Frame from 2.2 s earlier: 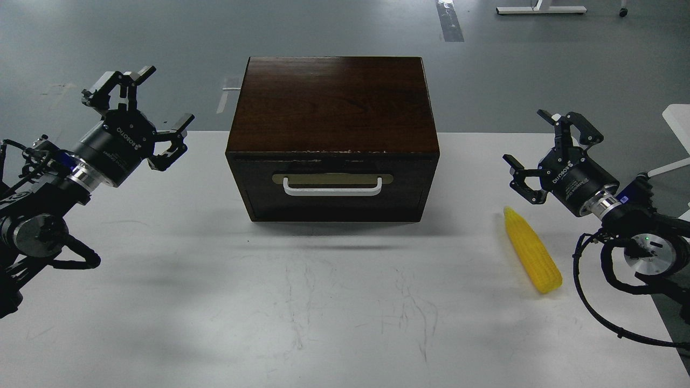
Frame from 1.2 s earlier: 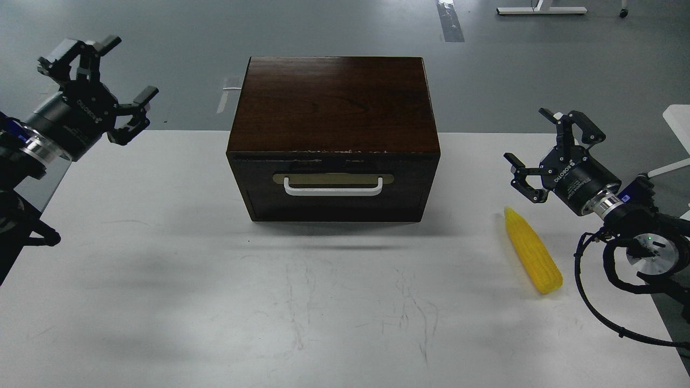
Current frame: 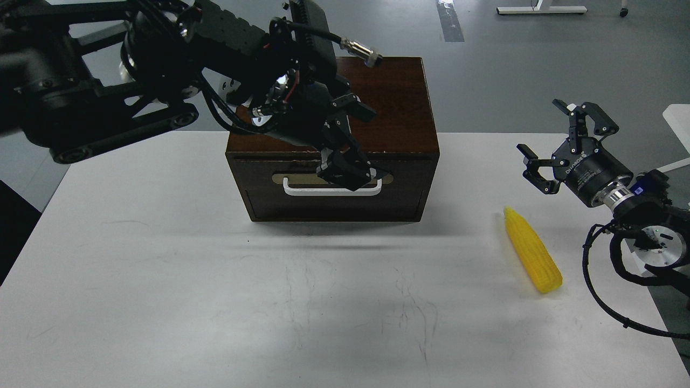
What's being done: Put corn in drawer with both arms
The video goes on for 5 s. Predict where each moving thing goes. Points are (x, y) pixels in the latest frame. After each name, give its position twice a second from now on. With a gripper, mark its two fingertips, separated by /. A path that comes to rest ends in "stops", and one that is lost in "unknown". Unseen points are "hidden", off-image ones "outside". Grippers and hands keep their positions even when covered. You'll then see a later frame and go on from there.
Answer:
robot's left gripper: (382, 151)/(364, 101) (375, 217)/(377, 164) (334, 219)/(341, 169) (324, 222)/(332, 174) (322, 227)/(330, 179) (322, 225)/(330, 178) (322, 236)/(332, 189) (320, 250)/(334, 204) (330, 259)/(347, 213) (330, 277)/(350, 229) (328, 285)/(349, 237)

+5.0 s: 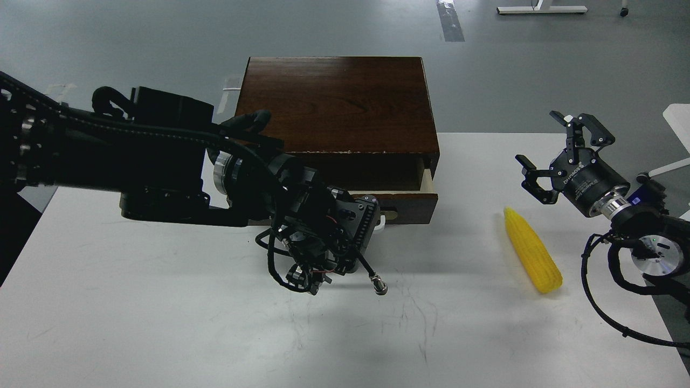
robot's left gripper: (328, 285)/(349, 237) (324, 288)/(346, 240) (321, 276)/(342, 227) (316, 266)/(335, 217) (317, 262)/(337, 209) (379, 213)/(365, 156) outside/(318, 23) (201, 12)/(223, 66) (169, 19)/(204, 71) (172, 25)/(206, 75) (175, 27)/(209, 77)
robot's right gripper: (555, 113)/(521, 153) (554, 114)/(521, 153) (554, 116)/(521, 156) (554, 118)/(520, 157) (553, 119)/(520, 158) (555, 120)/(522, 160) (558, 123)/(526, 163) (559, 124)/(531, 164) (553, 137)/(565, 167) (549, 222)/(583, 221) (524, 250)/(555, 245)

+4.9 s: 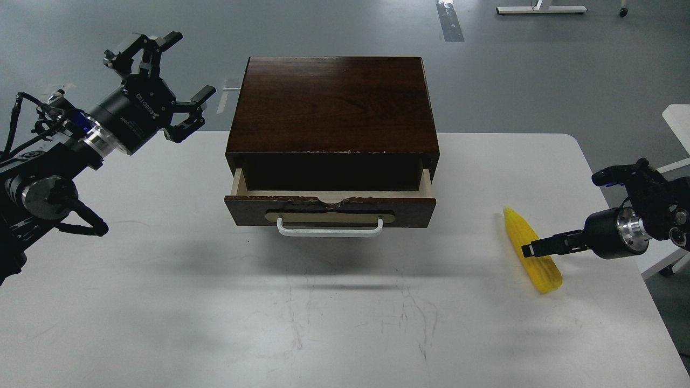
yellow corn cob: (533, 251) (534, 250) (526, 165) (445, 68) (327, 114) (329, 149) (334, 168) (335, 172) (336, 172) stops
robot's right gripper: (525, 244)/(558, 240) (539, 264)/(539, 264) (542, 189)/(542, 189) (460, 58)/(460, 58) (359, 135)/(359, 135) (362, 166)/(362, 166) (373, 177)/(374, 171) (373, 187)/(374, 171) (373, 191)/(376, 169) stops

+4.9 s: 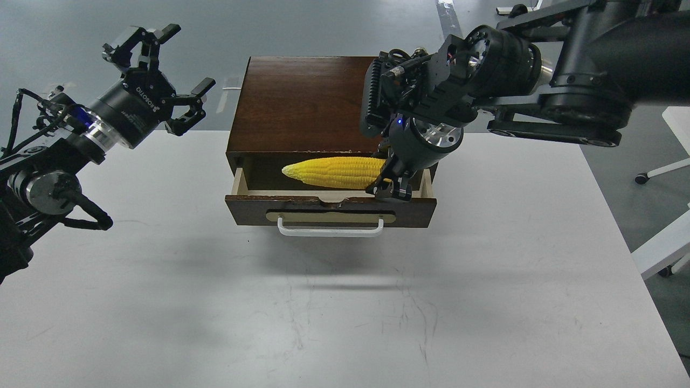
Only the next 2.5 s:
yellow corn cob: (337, 172) (357, 169) hidden (364, 153) (359, 159) (362, 154)
robot's left gripper: (173, 19)/(208, 69) (172, 19)/(208, 69) (171, 16)/(207, 67) (171, 17)/(207, 68) (175, 31)/(209, 79) (177, 40)/(211, 88)
robot's right gripper: (374, 193)/(377, 165) (374, 194)/(377, 163) (370, 191)/(375, 156) (343, 88)/(379, 77) (470, 28)/(466, 74) (505, 79)/(485, 123)

